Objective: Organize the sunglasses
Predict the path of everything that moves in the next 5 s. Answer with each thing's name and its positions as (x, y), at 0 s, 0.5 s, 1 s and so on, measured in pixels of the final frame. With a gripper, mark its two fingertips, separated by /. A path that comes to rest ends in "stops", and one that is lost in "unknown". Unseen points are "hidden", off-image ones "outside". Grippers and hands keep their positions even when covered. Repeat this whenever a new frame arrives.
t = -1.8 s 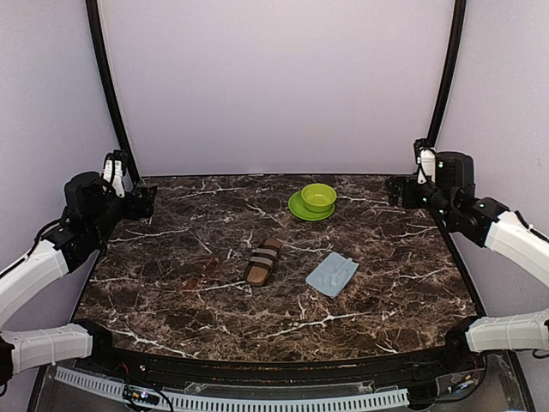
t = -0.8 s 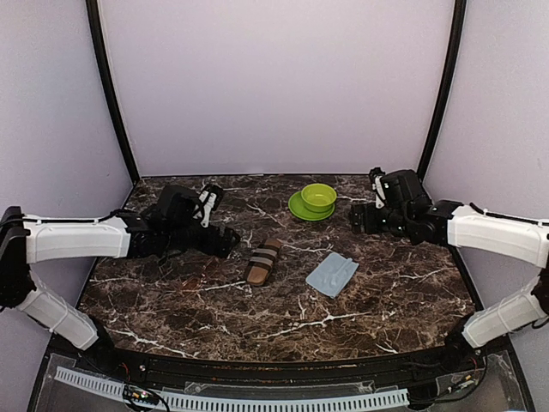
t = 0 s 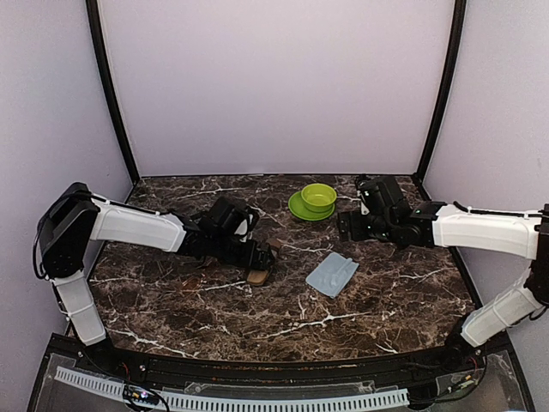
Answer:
brown plaid glasses case: (263, 262) (266, 262) (267, 262) (269, 262) (269, 262) (268, 258) (267, 236) (263, 218) (253, 221) (250, 216) (248, 217)
robot's left gripper: (245, 259)/(274, 262) (256, 271)/(284, 275) (247, 268)/(275, 274) (200, 231)/(233, 235) (189, 228)/(222, 231) (190, 229)/(223, 232) (201, 231)/(229, 235) (228, 234)/(243, 243) (232, 219)/(239, 228) (238, 217)/(241, 225) (242, 218)/(243, 227)
robot's right gripper: (338, 223)/(372, 218) (335, 225)/(370, 220) (310, 250)/(342, 241) (261, 266)/(291, 253) (255, 274)/(283, 261) (261, 272)/(283, 261) (270, 266)/(289, 256) (262, 229)/(278, 223) (255, 230)/(267, 224) (254, 226)/(263, 221) (251, 227)/(258, 222)

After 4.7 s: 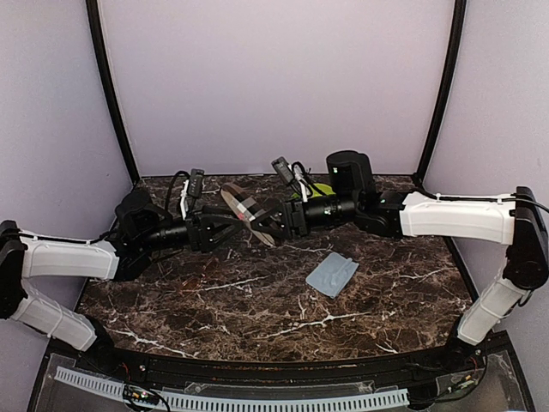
brown plaid glasses case: (250, 215) (247, 218) (245, 221) (245, 221) (246, 219) (248, 217) (245, 222) (244, 224) stops
robot's right gripper: (253, 226)/(261, 221) (251, 228)/(258, 223) (249, 233)/(256, 228) (249, 232)/(255, 228) (248, 233)/(254, 228) (249, 230)/(255, 226) (250, 231)/(257, 227) (250, 239)/(254, 237) stops

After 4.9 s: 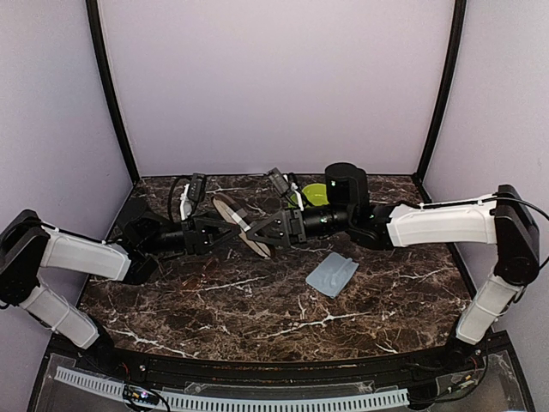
brown plaid glasses case: (243, 226) (243, 229) (244, 230) (244, 232) (246, 233) (249, 229) (252, 227) (253, 230) (256, 233) (259, 238) (264, 237)
robot's left gripper: (244, 224)/(239, 229) (245, 227)/(240, 233) (245, 230)/(241, 235) (245, 231)/(240, 239) (245, 231)/(239, 239) (246, 232)/(240, 240) (245, 236)/(239, 243) (246, 238)/(241, 247) (247, 239)/(243, 247) (250, 243)/(246, 250) (251, 247)/(247, 251)
robot's right gripper: (248, 236)/(251, 235) (249, 239)/(253, 236) (249, 240)/(255, 237) (251, 239)/(256, 237) (255, 235)/(259, 234) (257, 235)/(262, 233) (273, 216)/(284, 217) (276, 212)/(288, 214) (266, 229)/(277, 225) (269, 230)/(273, 227) (270, 232)/(273, 231)

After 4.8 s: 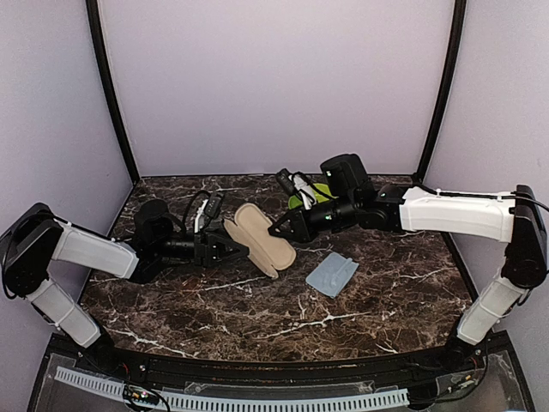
brown plaid glasses case: (260, 239) (269, 233) (279, 226) (286, 229) (288, 241) (287, 241) hidden (289, 246) stops
robot's left gripper: (251, 246)/(247, 251) (252, 247)/(248, 251) (252, 244)/(248, 250) (227, 227)/(238, 232) (204, 227)/(227, 229) (199, 229)/(224, 231) (199, 230)/(224, 232) (200, 232)/(225, 235) (201, 234)/(226, 237) (205, 238)/(229, 241) (206, 239)/(230, 242)
robot's right gripper: (270, 232)/(273, 231) (273, 231)/(275, 230) (287, 224)/(289, 223) (301, 221)/(304, 219) (294, 234)/(298, 230) (286, 243)/(292, 236) (285, 253)/(292, 245) (295, 250)/(302, 243) (302, 244)/(315, 235) (293, 253)/(318, 243) (299, 259)/(324, 249)

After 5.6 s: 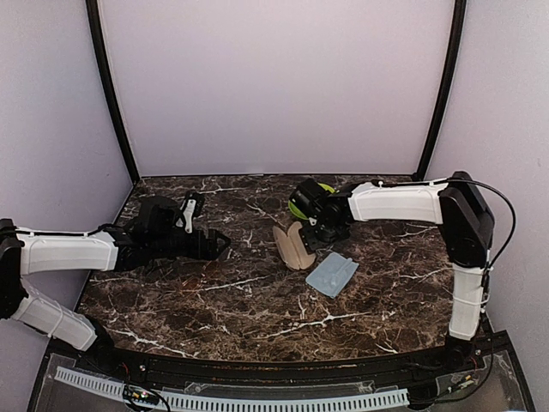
light blue cleaning cloth: (332, 275) (332, 275) (332, 275) (332, 275) (331, 276) (325, 289) (317, 303) (318, 300) (318, 300) (316, 300) (293, 308)
robot's left gripper: (206, 239)/(230, 242) (208, 242)/(232, 245) (210, 240)/(233, 243) (211, 241)/(234, 244) (214, 244)/(236, 247) (222, 249)/(242, 252) (248, 272)/(265, 281) (274, 292)/(289, 305) (289, 297)/(305, 314) (283, 290)/(299, 308) (257, 298)/(270, 318)
robot's right gripper: (311, 244)/(334, 235) (331, 241)/(350, 237) (331, 254)/(344, 251) (332, 256)/(340, 254) (335, 254)/(336, 254) (332, 274)/(333, 274) (315, 284)/(316, 284) (318, 273)/(319, 273) (329, 266)/(330, 266) (327, 268)/(333, 268) (313, 276)/(325, 274)

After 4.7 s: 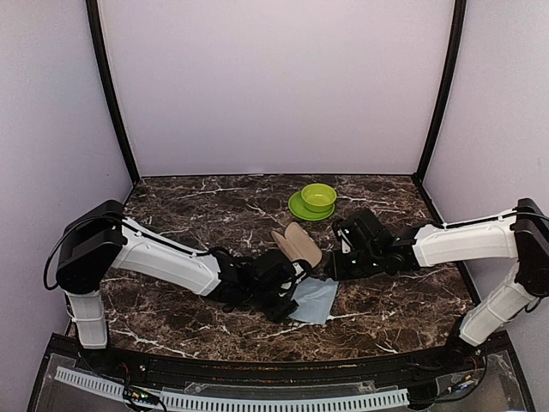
light blue cleaning cloth: (313, 300) (282, 311) (276, 313) (274, 313) (274, 313) (274, 313) (275, 313) (281, 310) stops
robot's left gripper: (277, 292)/(292, 310) (249, 301)/(262, 320) (231, 300)/(250, 321) (219, 299)/(241, 315) (219, 299)/(242, 314) (218, 299)/(240, 314) (220, 306)/(241, 321) (243, 304)/(259, 317) (248, 299)/(260, 308) (250, 304)/(258, 311) (251, 305)/(255, 309)
robot's right gripper: (326, 269)/(334, 268) (298, 282)/(310, 279) (272, 283)/(285, 279) (260, 287)/(273, 280) (261, 292)/(272, 284) (265, 293)/(272, 288) (267, 291)/(269, 290) (284, 283)/(285, 283) stops

